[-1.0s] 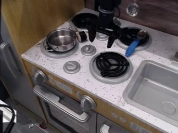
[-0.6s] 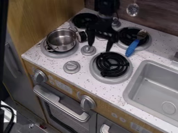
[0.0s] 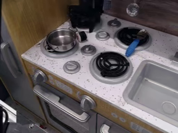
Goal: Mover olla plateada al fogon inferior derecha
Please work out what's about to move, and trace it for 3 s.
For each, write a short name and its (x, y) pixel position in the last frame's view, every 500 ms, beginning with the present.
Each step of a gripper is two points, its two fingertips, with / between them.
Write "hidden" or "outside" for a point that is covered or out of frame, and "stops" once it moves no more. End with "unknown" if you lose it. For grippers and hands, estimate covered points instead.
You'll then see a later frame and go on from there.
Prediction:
silver pot: (61, 40) (61, 40) (62, 40) (69, 42) (80, 46) (100, 57) (112, 64)
black robot gripper: (74, 28)/(91, 32) (69, 39)/(83, 43) (71, 43)/(80, 46) (80, 46)/(84, 49) (93, 51)/(97, 54) (112, 64)/(116, 67) (124, 71)/(128, 74)

